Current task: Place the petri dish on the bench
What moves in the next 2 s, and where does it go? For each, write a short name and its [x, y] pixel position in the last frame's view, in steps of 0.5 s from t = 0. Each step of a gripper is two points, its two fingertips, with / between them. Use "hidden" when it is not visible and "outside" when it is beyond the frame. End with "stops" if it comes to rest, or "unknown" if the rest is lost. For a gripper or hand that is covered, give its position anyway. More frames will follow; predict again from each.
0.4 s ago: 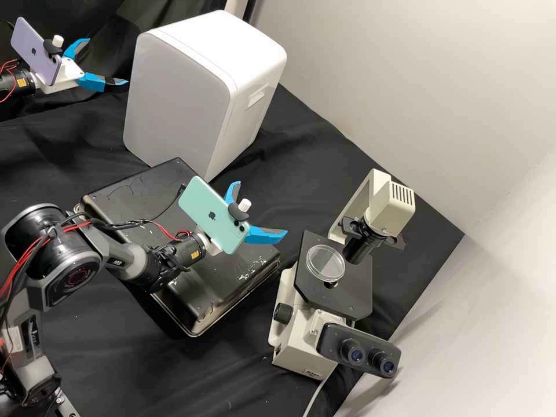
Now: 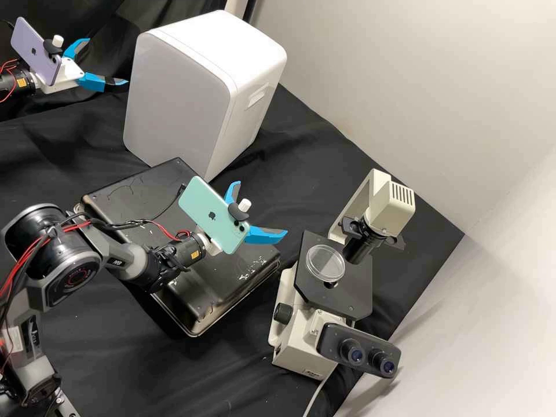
left gripper: [90, 39]/[128, 82] [89, 60]/[119, 107] [81, 77]/[99, 129] [76, 87]/[81, 146] [75, 87]/[73, 151]

